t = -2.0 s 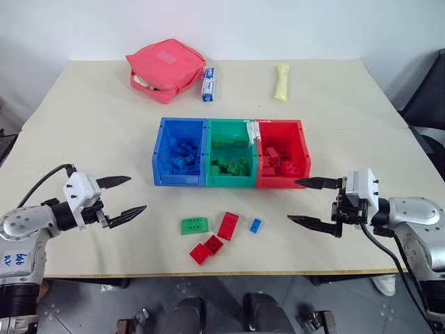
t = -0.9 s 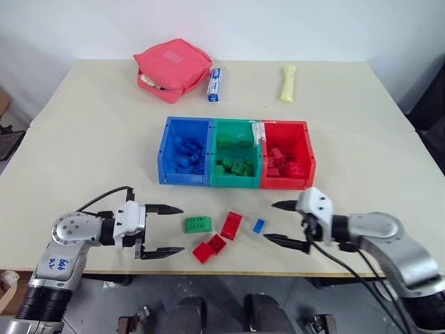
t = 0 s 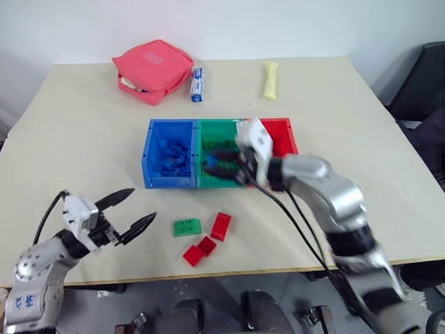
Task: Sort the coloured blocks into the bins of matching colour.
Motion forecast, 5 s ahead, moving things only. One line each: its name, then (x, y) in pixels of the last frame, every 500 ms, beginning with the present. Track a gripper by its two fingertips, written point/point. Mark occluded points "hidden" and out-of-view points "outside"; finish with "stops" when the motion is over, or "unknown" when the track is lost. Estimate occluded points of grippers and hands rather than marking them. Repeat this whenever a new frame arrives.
small blue block: (211, 162) hidden (180, 148) (179, 150) (183, 148) (181, 149) (183, 149) stops
long red block: (221, 227) (225, 226) (225, 226) (224, 225) (227, 226) (226, 230) (228, 230) (247, 202) (276, 138) (276, 147) (277, 147)
left gripper: (136, 189)/(156, 212) (109, 199)/(134, 219) (147, 189)/(162, 219) (149, 198)/(158, 229) (163, 208)/(168, 242) (166, 211)/(170, 246) (168, 205)/(174, 240) (175, 192)/(183, 225) (176, 170)/(190, 198) (152, 180)/(165, 207) (174, 203)/(183, 234)
right gripper: (211, 154)/(204, 169) (171, 134)/(161, 152) (243, 153)/(233, 185) (302, 212)/(298, 247) (234, 206)/(235, 237) (219, 214)/(221, 245) (220, 216)/(224, 245) (243, 186)/(238, 216) (282, 120)/(264, 138) (284, 150)/(274, 182) (290, 189)/(284, 224)

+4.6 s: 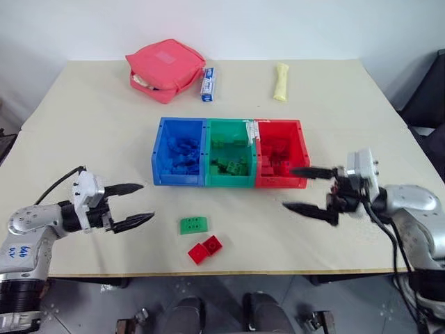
small blue block: (183, 148) (185, 148) (186, 148) (186, 148) (195, 147) (198, 146) (193, 147) stops
long red block: (276, 147) (278, 147) (280, 148) (280, 148) (286, 148) (289, 149) (284, 149) (282, 150) stops
square red block: (213, 245) (214, 245) (215, 244) (215, 242) (229, 208) (285, 143) (285, 150) (286, 159) stops
square red block: (199, 254) (200, 253) (202, 252) (200, 250) (202, 244) (204, 244) (201, 245) stops
left gripper: (144, 186)/(155, 214) (181, 208)/(189, 239) (218, 229)/(224, 264) (218, 235)/(218, 253) (229, 199)/(236, 220) (283, 134)/(296, 154) (230, 154)/(239, 178) (164, 182)/(169, 214) (172, 206)/(172, 242) (209, 232)/(201, 265) (211, 239)/(206, 256)
right gripper: (289, 171)/(282, 204) (290, 193)/(284, 229) (290, 216)/(286, 255) (282, 220)/(280, 261) (305, 206)/(291, 241) (368, 186)/(334, 204) (332, 189)/(308, 216) (282, 190)/(273, 230) (279, 208)/(277, 249) (280, 235)/(284, 278) (284, 230)/(284, 273)

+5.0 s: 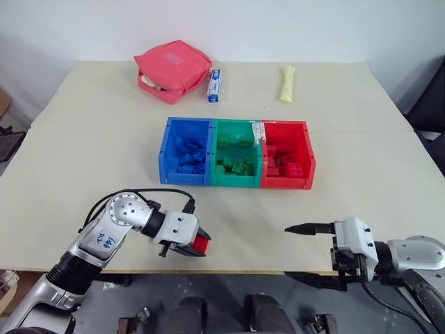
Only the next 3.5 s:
square red block: (200, 244) (231, 210) (263, 177) (289, 151) (293, 152) (291, 151) (296, 153) (295, 152)
curved green block: hidden hidden hidden (186, 227) (188, 226) (191, 224) (200, 217) (229, 170)
left gripper: (211, 239)/(206, 256) (221, 204)/(222, 225) (231, 168)/(238, 193) (220, 149)/(232, 177) (129, 200)/(139, 226) (177, 211)/(184, 239) (195, 211)/(201, 229) (221, 166)/(231, 180)
right gripper: (284, 230)/(284, 273) (302, 210)/(292, 247) (320, 191)/(300, 221) (326, 180)/(301, 207) (282, 204)/(277, 243) (293, 220)/(291, 259) (297, 216)/(291, 255) (324, 190)/(301, 219)

